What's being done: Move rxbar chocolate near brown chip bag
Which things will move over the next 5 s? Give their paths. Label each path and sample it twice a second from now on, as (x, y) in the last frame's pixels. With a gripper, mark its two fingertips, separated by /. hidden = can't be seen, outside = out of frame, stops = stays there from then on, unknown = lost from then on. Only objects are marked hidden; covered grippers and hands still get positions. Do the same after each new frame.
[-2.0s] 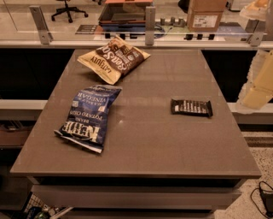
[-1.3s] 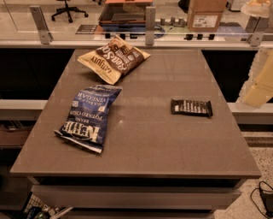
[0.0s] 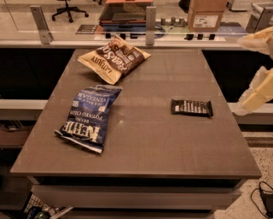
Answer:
black rxbar chocolate bar: (192, 108) (192, 108) (192, 108) (192, 108) (192, 108) (192, 108) (192, 108) (190, 111) (189, 111) (189, 111) (196, 99)
robot gripper: (234, 111)/(238, 42) (220, 115)/(226, 56) (210, 119)/(217, 65) (203, 121)/(210, 70) (199, 123)/(205, 76) (196, 125)/(200, 84) (195, 125)/(194, 95) (192, 121)/(192, 101) (191, 119)/(192, 103) (191, 118)/(192, 102) (196, 105)/(199, 91)

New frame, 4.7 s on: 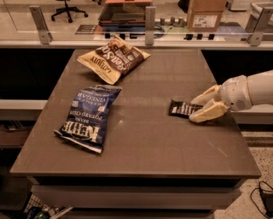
black rxbar chocolate bar: (189, 111) (199, 93) (204, 78) (204, 64) (195, 56) (185, 52) (177, 49) (167, 50) (157, 53) (152, 54) (151, 55)
robot gripper: (191, 118)/(192, 102) (199, 99)/(203, 85) (204, 83)/(211, 71) (204, 69)/(212, 58) (195, 61)/(203, 51) (185, 56)/(194, 47) (176, 53)/(185, 44) (166, 54)/(174, 45) (156, 56)/(164, 48) (151, 57)/(159, 49) (150, 58)/(158, 49)

